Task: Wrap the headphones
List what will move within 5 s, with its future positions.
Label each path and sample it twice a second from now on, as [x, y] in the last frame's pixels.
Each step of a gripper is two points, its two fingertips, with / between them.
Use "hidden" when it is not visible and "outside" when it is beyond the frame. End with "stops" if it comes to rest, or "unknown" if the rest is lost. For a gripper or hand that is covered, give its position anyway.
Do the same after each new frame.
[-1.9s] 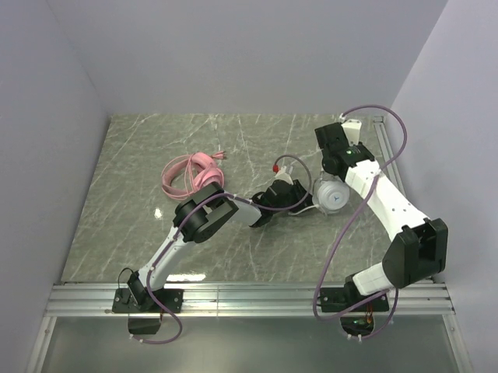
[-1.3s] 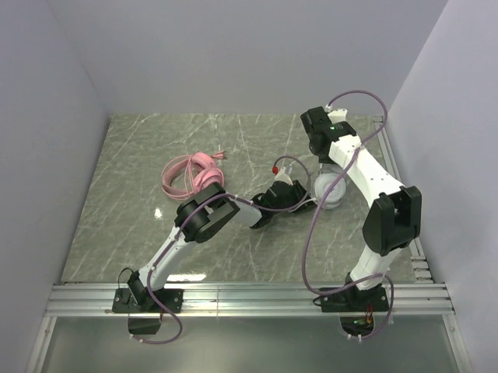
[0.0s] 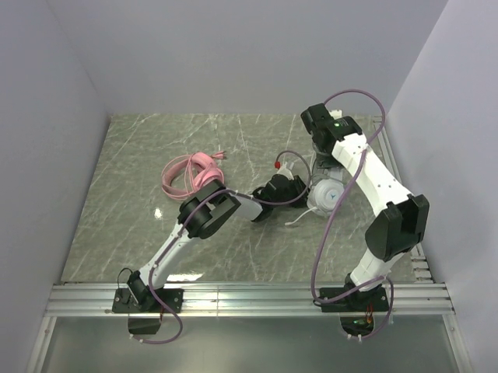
white headphones with cable: [326, 186] [327, 187] [326, 190] [322, 194] [316, 198] [309, 203] [297, 210] [290, 214] stops
left gripper: [314, 197]/[311, 204] [315, 196]/[312, 203] [315, 193]/[312, 201] [313, 189]/[310, 198] [310, 187]/[307, 195] [308, 185]/[305, 191] [310, 184]/[306, 189] [306, 182]/[299, 188] [283, 172]/[268, 182] [261, 160]/[240, 172] [239, 160]/[219, 173]
right gripper: [323, 166]/[329, 166] [323, 167]/[329, 167] [323, 173]/[329, 173] [319, 179]/[325, 179] [313, 184]/[319, 184] [306, 192]/[313, 193] [301, 204]/[308, 202] [300, 212]/[307, 208] stops

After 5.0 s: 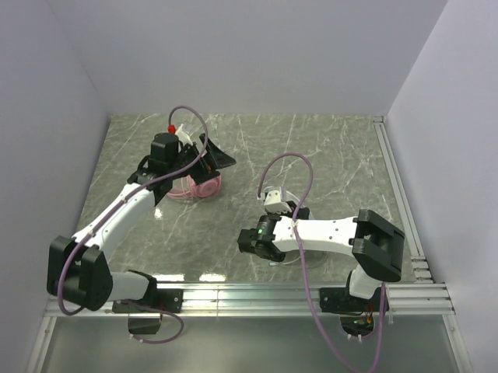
white headphones with cable: [286, 214] [283, 213] [282, 212] [282, 211] [285, 211] [291, 213] [285, 213] [279, 212] stops
left gripper: [237, 162]/[218, 176] [244, 169]/[227, 183] [248, 182]/[236, 205] [258, 189]/[253, 198] [262, 191]/[259, 195] [266, 195]/[263, 198] [258, 198]/[255, 201] [248, 199]/[245, 202] [245, 199]/[241, 202] stops
right gripper: [300, 214]/[310, 210] [295, 213]/[304, 208] [293, 212]/[302, 208] [293, 212]/[302, 207] [291, 214]/[303, 209] [285, 202]/[301, 198] [300, 204]/[315, 207] [314, 217]/[326, 224] [317, 229]/[329, 238] [320, 239]/[327, 245] [321, 217]/[325, 221]

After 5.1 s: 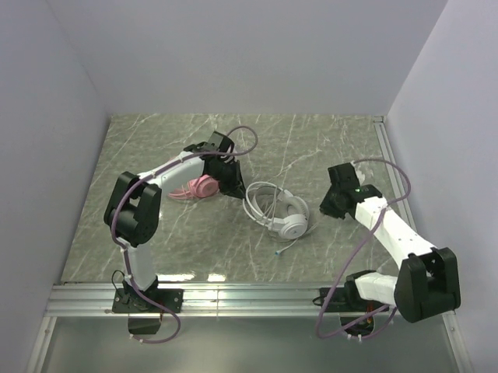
white headphones with cable: [276, 211] [278, 208] [278, 207] [279, 209] [281, 207] [288, 198] [293, 190] [300, 186] [298, 202] [298, 209] [298, 209]
left gripper: [247, 195]/[243, 198] [249, 191]/[245, 195] [249, 192]/[245, 195] [250, 195]/[246, 198] [252, 199]/[248, 202] [258, 199]/[254, 202] [265, 196]/[261, 199] [276, 194]/[272, 197] [275, 222]/[271, 225] [275, 231]/[271, 235] [275, 231]/[271, 234]
right gripper: [321, 210]/[324, 214] [311, 190]/[315, 193] [281, 210]/[285, 213] [273, 237]/[278, 241] [276, 235]/[281, 239] [288, 229]/[293, 232] [300, 214]/[306, 213] [312, 211]/[318, 211] [317, 223]/[323, 222] [320, 228]/[326, 226] [314, 232]/[320, 228]

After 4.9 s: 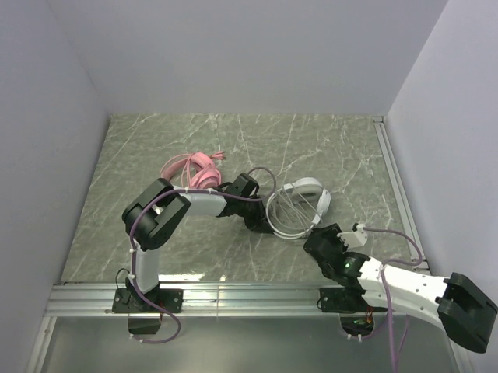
white headphones with cable: [298, 208] [296, 214] [294, 214] [293, 214] [295, 216] [298, 219] [302, 223] stops
left gripper: [276, 231]/[272, 234] [272, 234]/[268, 237] [270, 234]/[266, 238] [268, 235]/[264, 238] [269, 235]/[265, 238] [272, 236]/[268, 239] [274, 238]/[271, 241] [273, 237]/[270, 240] [271, 236]/[267, 239] [271, 236]/[266, 239] [270, 235]/[261, 239]
right gripper: [315, 231]/[321, 228] [310, 236]/[316, 232] [312, 233]/[316, 227] [311, 233]/[316, 225] [308, 231]/[313, 228] [304, 227]/[310, 234] [302, 220]/[310, 237] [303, 218]/[312, 235] [291, 221]/[300, 236] [272, 233]/[278, 238] [272, 237]/[277, 241]

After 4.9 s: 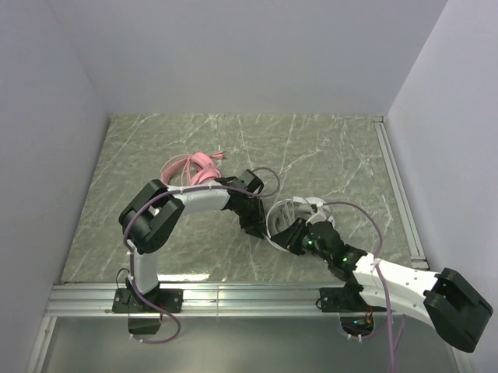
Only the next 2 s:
left gripper: [269, 235]/[263, 239] [272, 229]/[248, 237] [251, 214]/[228, 219] [207, 209]/[186, 210] [177, 205]/[157, 204]
right gripper: [272, 237]/[276, 242] [275, 235]/[279, 240] [273, 217]/[284, 228] [310, 202]/[328, 209] [337, 192]/[359, 195]

